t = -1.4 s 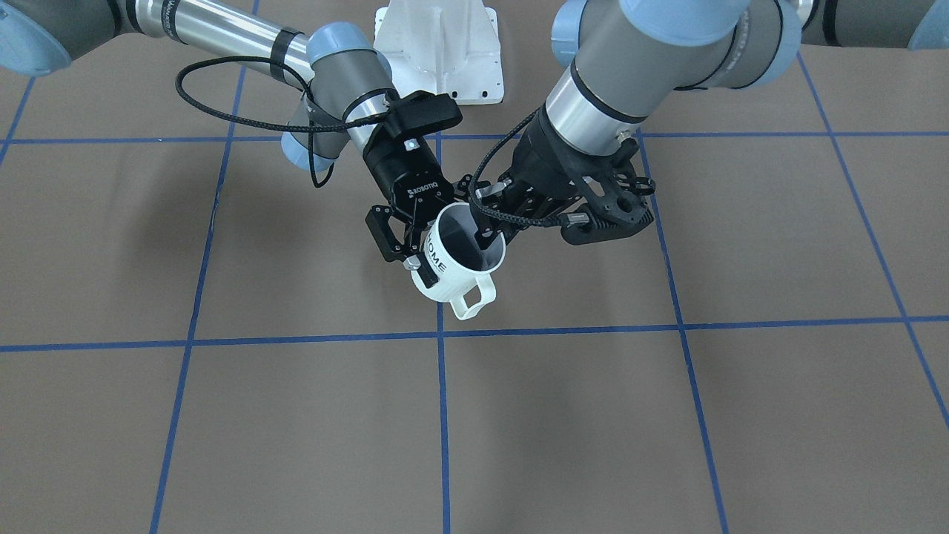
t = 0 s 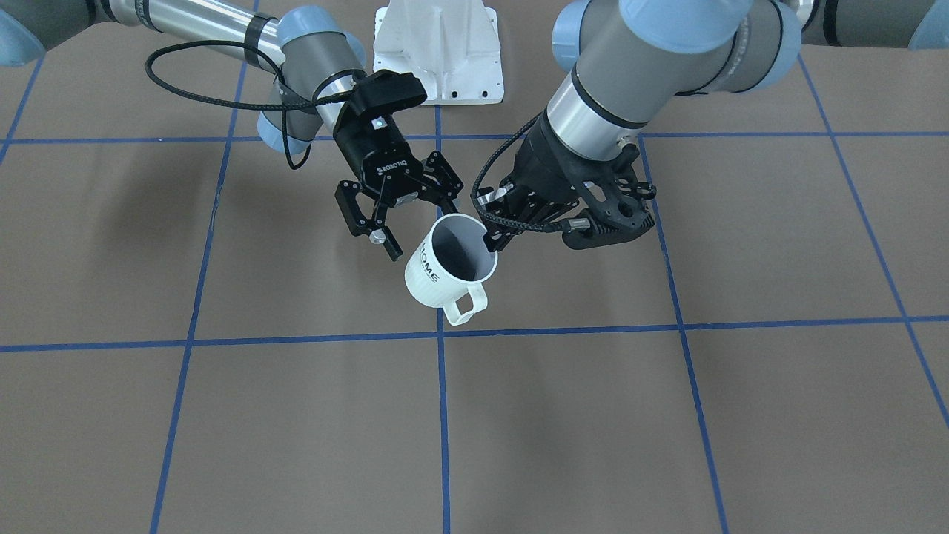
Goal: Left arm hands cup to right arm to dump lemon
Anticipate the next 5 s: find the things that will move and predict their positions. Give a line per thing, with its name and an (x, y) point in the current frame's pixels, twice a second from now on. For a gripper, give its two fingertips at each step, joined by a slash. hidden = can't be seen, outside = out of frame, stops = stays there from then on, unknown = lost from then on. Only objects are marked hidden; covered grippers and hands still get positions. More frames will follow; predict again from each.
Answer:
white mug: (451, 267) (456, 274) (478, 280) (543, 285) (608, 291) (671, 286) (729, 267) (751, 260) (757, 259) stops
robot's left gripper: (492, 243)/(491, 244) (494, 246)/(493, 246) (508, 262)/(506, 262) (548, 281)/(546, 281) (632, 282)/(630, 282) (724, 266)/(722, 266) (774, 251)/(772, 251) (793, 243)/(792, 243) (803, 244)/(788, 243) (899, 245)/(841, 239) outside
robot's right gripper: (462, 237)/(400, 262) (458, 221)/(399, 244) (456, 183)/(396, 208) (427, 213)/(357, 242) (349, 303)/(267, 329) (267, 348)/(178, 369) (157, 340)/(65, 362) outside outside outside outside

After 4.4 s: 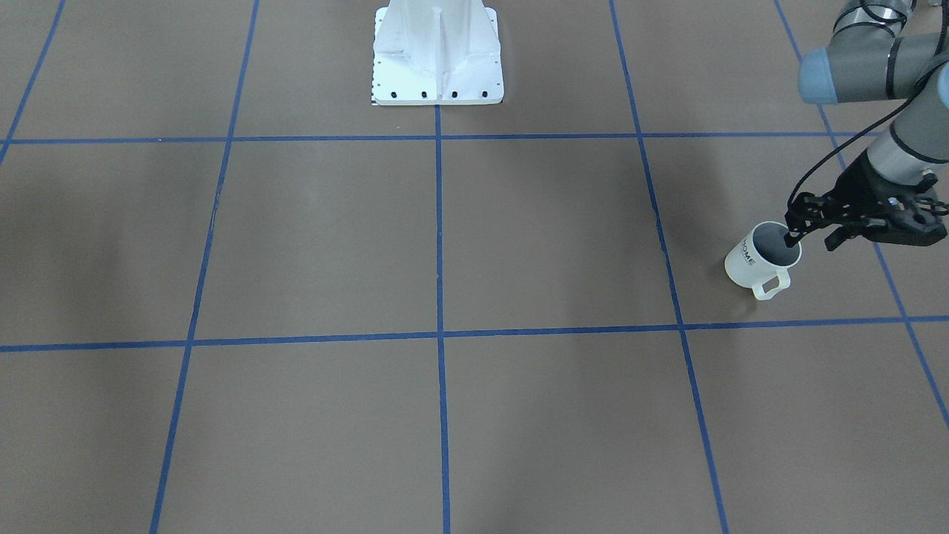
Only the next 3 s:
robot's left gripper: (881, 246)/(826, 241) outside outside outside outside outside outside

